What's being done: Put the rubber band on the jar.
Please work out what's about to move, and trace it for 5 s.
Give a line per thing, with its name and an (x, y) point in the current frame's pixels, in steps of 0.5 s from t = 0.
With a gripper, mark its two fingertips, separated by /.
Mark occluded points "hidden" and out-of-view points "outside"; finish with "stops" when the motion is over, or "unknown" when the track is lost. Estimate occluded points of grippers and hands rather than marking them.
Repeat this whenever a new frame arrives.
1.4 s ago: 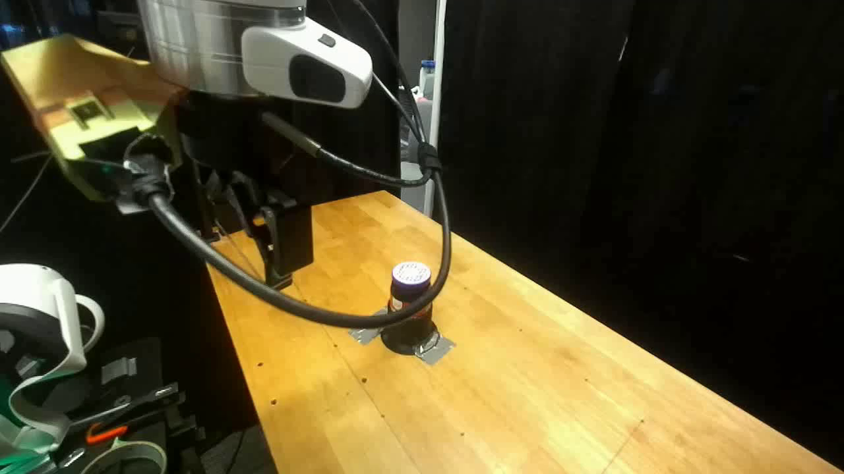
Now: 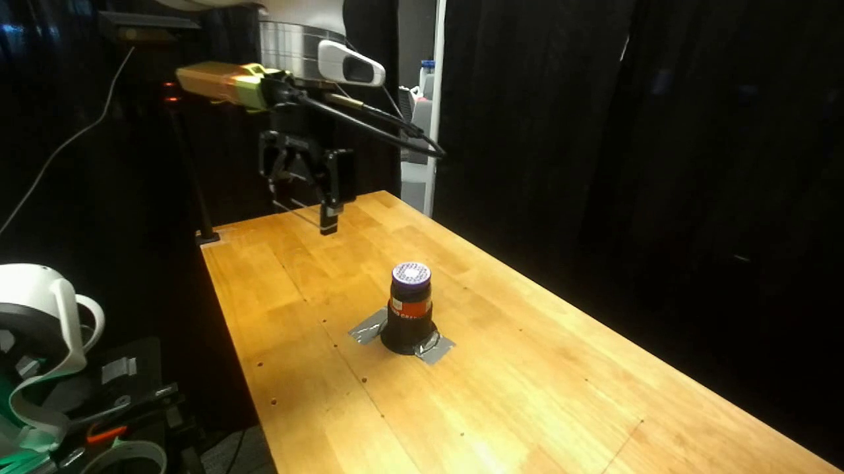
tan rubber band: (303, 213) (397, 232) (430, 257) (427, 267) (418, 280) (414, 283) (405, 290) (403, 299) (405, 308) (404, 301) (407, 286)
gripper: (328, 233)/(285, 213) (421, 250)/(381, 231) (447, 274)/(411, 251) (445, 287)/(411, 266) (431, 302)/(399, 281) (431, 300)/(398, 278) (417, 310)/(386, 286) (411, 325)/(384, 300) (399, 324)/(390, 313) (387, 312)/(386, 311) (388, 269)/(388, 268)

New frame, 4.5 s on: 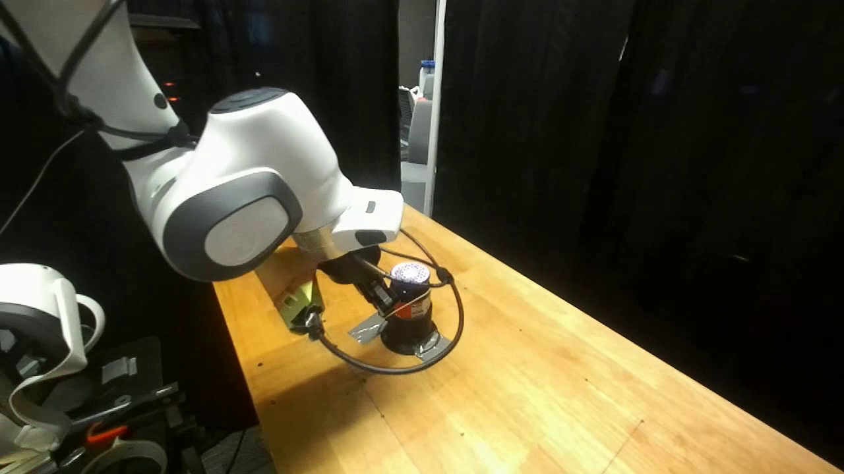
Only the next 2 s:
gripper: (387, 313)/(387, 312) (389, 271)/(389, 271) (378, 261)/(377, 261) (370, 263)/(350, 254) (323, 255)/(283, 244)

